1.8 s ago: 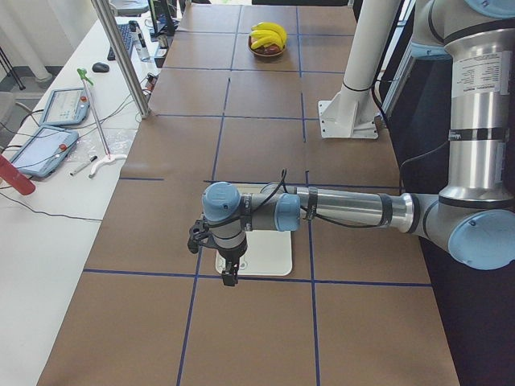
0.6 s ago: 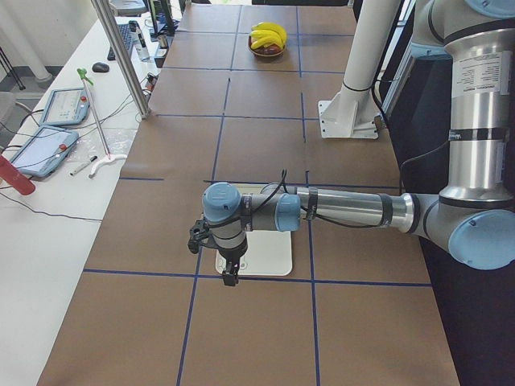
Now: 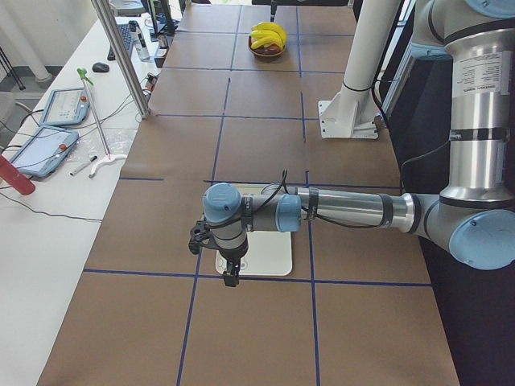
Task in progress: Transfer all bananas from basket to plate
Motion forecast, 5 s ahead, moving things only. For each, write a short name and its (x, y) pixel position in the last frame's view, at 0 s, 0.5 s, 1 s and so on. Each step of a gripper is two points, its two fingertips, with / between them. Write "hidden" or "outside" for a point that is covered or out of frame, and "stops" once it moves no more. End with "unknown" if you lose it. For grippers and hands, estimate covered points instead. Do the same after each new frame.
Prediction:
yellow banana: (271, 30) (271, 30) (271, 30) (272, 28) (274, 23) (272, 21) (258, 26) (246, 42) (242, 61) (244, 71) (244, 77)
robot's left gripper: (236, 282)/(243, 254) (236, 282)/(243, 254) (237, 282)/(243, 254) (236, 282)/(243, 254) (236, 282)/(243, 254) (235, 280)/(242, 252) (219, 262)/(230, 236) (202, 219)/(214, 195) (205, 169)/(210, 146) (216, 132)/(221, 111) (221, 104)/(224, 84)
robot's right gripper: (272, 21)/(272, 18) (275, 30)/(276, 25) (276, 32)/(276, 27) (276, 31)/(276, 28) (277, 25)/(277, 23) (273, 19)/(273, 18) (258, 26)/(257, 25) (246, 51)/(243, 50) (243, 65)/(241, 63) (245, 76)/(244, 73) (247, 86)/(246, 84)

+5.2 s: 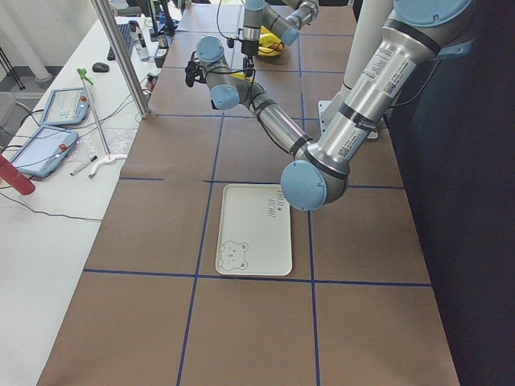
yellow banana: (244, 79) hidden hidden hidden (249, 88) (249, 89) (249, 89) (249, 89) (246, 98) (236, 120) (227, 142)
robot's left gripper: (225, 99)/(228, 79) (233, 96)/(235, 75) (235, 91)/(234, 72) (238, 91)/(237, 74) (239, 91)/(238, 77) (239, 92)/(237, 77) (237, 91)/(235, 77) (237, 88)/(235, 79) (237, 88)/(236, 79) (233, 94)/(232, 85) (213, 129)/(209, 121)

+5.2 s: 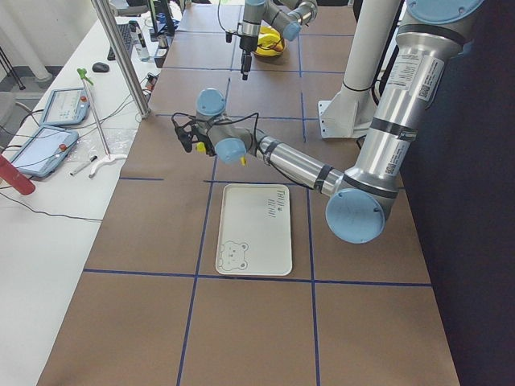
yellow banana: (224, 150) (242, 203) (254, 243) (253, 253) stops
robot's left gripper: (209, 149)/(204, 141) (230, 215)/(225, 207) (240, 250)/(236, 242) (236, 261)/(232, 248) (227, 242)/(222, 220) (221, 206)/(219, 184) (220, 201)/(218, 178) stops
robot's right gripper: (245, 81)/(243, 75) (236, 70)/(237, 63) (234, 67)/(235, 60) (232, 65)/(234, 58) (238, 57)/(238, 48) (261, 40)/(258, 31) (265, 37)/(263, 28) (269, 37)/(266, 28) (270, 40)/(267, 31) (271, 42)/(268, 34) (272, 42)/(270, 37)

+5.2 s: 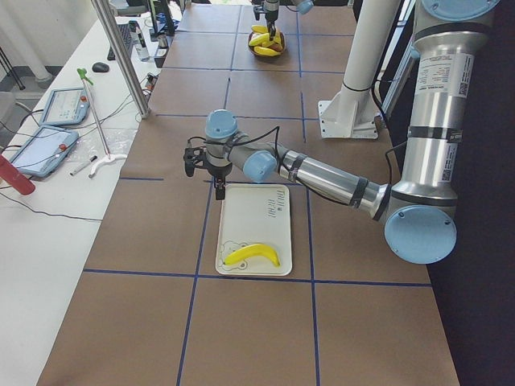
yellow banana: (266, 39) (259, 43) (252, 47) (246, 50) hidden hidden (258, 86) stops
robot's left gripper: (220, 199)/(218, 176) (219, 196)/(218, 174) (218, 175)/(218, 154) (230, 131)/(228, 111) (237, 104)/(233, 84) (241, 93)/(235, 74) (250, 93)/(244, 75) (254, 95)/(249, 77) (254, 91)/(251, 80) (254, 89)/(251, 78) (254, 87)/(251, 78)
robot's right gripper: (272, 41)/(270, 37) (268, 31)/(267, 28) (254, 39)/(253, 36) (252, 56)/(252, 55) (258, 76)/(257, 76) (263, 84)/(262, 85) stops

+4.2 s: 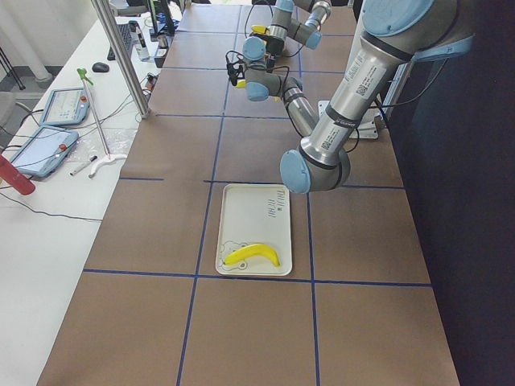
yellow banana: (259, 87) (259, 86) (258, 86) (254, 88) (241, 118) (233, 154) (248, 201) (250, 224) (250, 238) stops
robot's left gripper: (254, 90)/(251, 79) (254, 88)/(251, 77) (254, 87)/(251, 79) (247, 92)/(245, 84) (233, 112)/(229, 104) (224, 156)/(218, 149) (240, 208)/(235, 201) (243, 232)/(240, 225) (244, 246)/(240, 238) (236, 247)/(231, 234) (231, 227)/(225, 205)
robot's right gripper: (264, 84)/(264, 85) (264, 85)/(264, 85) (264, 83)/(263, 84) (256, 76)/(256, 77) (246, 68)/(248, 67) (241, 59)/(243, 53) (240, 43)/(239, 34) (239, 36)/(238, 28) (239, 36)/(238, 27) (239, 35)/(237, 26) (244, 28)/(241, 19)

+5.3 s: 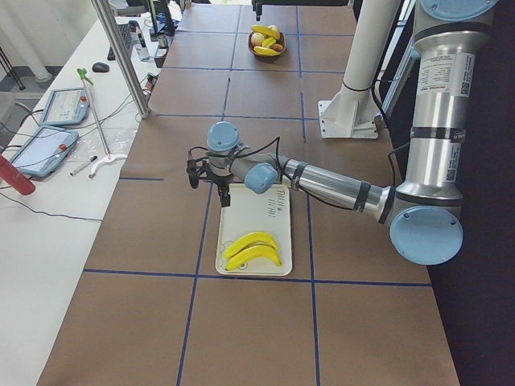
yellow banana: (266, 31) (266, 31) (266, 31) (266, 31) (266, 30) (266, 28) (266, 26) (262, 27) (254, 32) (248, 40) (247, 60)
robot's left gripper: (225, 206)/(221, 184) (222, 198)/(219, 175) (222, 196)/(219, 174) (223, 196)/(219, 174) (223, 196)/(220, 174) (223, 196)/(220, 174) (223, 196)/(219, 173) (222, 195)/(219, 172) (221, 187)/(219, 165) (224, 164)/(224, 143) (231, 123)/(227, 103)
robot's right gripper: (257, 22)/(254, 13) (265, 20)/(263, 10) (266, 28)/(265, 16) (267, 32)/(266, 20) (268, 35)/(267, 23) (269, 37)/(268, 25) (269, 34)/(268, 28) (269, 21)/(268, 15) (262, 27)/(261, 22) (246, 42)/(246, 39) (241, 61)/(242, 60)

